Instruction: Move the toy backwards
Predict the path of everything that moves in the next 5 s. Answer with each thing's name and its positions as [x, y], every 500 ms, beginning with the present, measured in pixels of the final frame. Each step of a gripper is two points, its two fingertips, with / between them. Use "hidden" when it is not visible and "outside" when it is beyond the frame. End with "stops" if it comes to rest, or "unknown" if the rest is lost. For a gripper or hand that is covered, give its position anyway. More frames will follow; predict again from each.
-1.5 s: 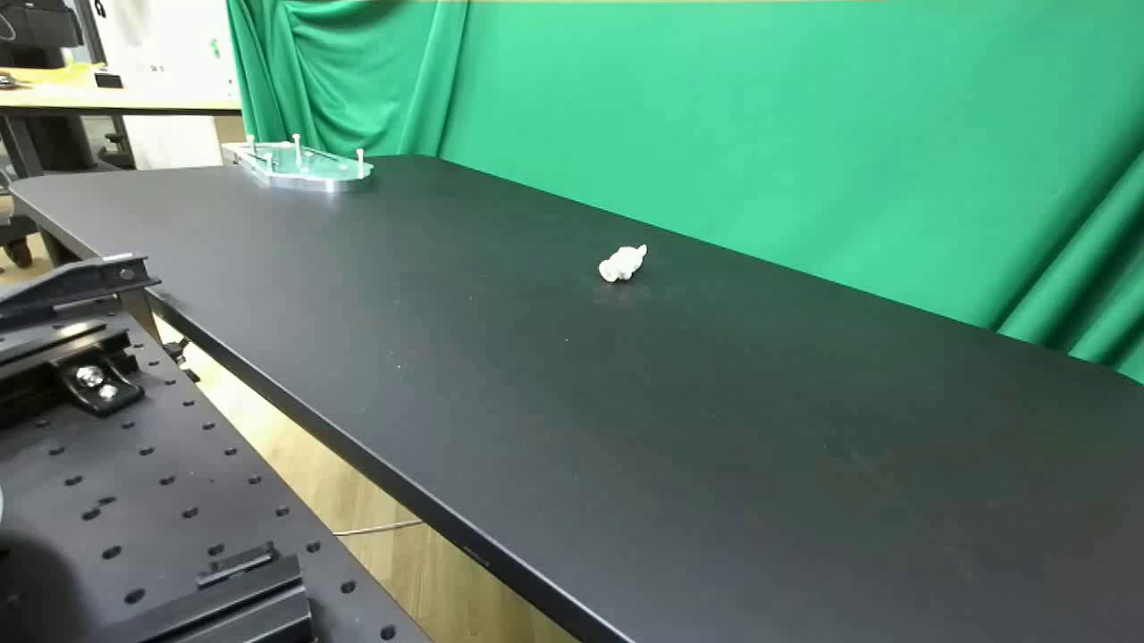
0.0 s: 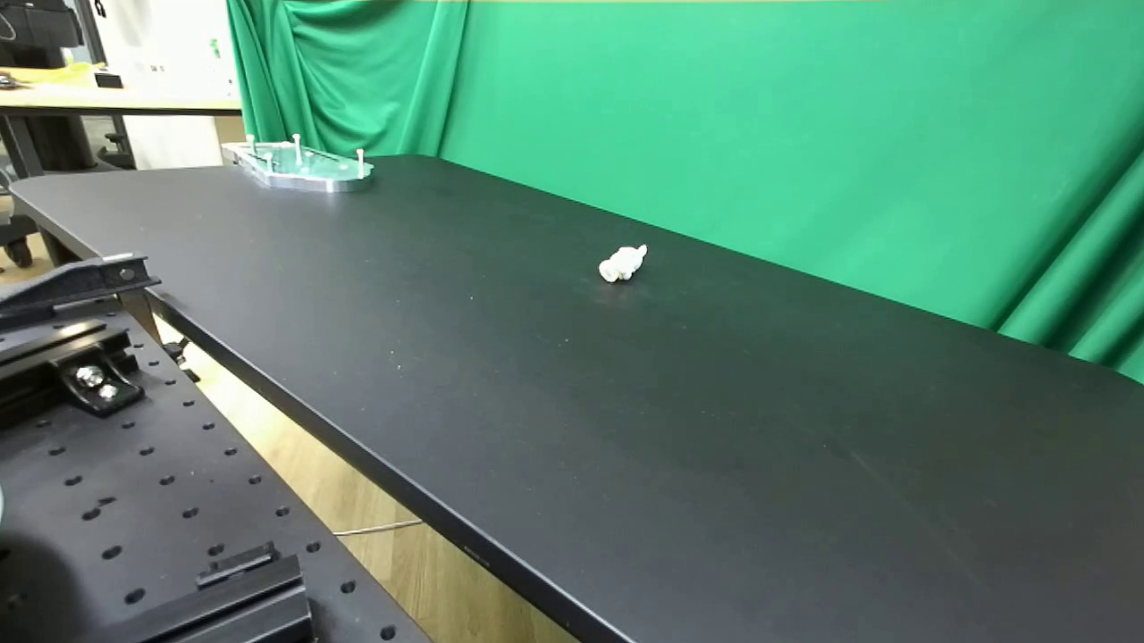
black two-finger gripper: outside outside [694, 26]/[817, 34] [662, 85]/[755, 103] [651, 102]/[740, 123] [641, 142]/[725, 167] [645, 218]/[719, 245] [619, 231]/[687, 258] [601, 243]/[667, 271] [618, 258]/[651, 273] [620, 261]/[642, 272]

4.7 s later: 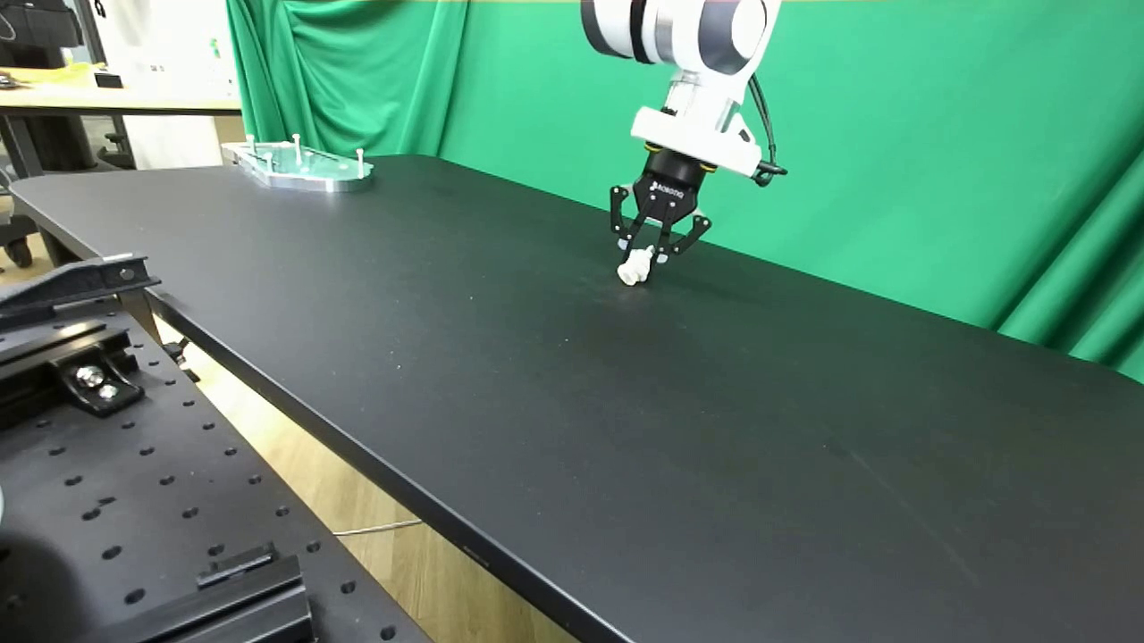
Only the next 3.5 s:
small white plush toy: [636, 266] [631, 264] [596, 264] [563, 264] [555, 265] [551, 276] [547, 287] [545, 293]
black two-finger gripper: [624, 263]/[645, 273] [619, 261]/[640, 272] [588, 259]/[608, 272] [557, 258]/[579, 275] [548, 256]/[575, 273] [544, 252]/[587, 272] [540, 247]/[600, 272] [538, 245]/[606, 271]

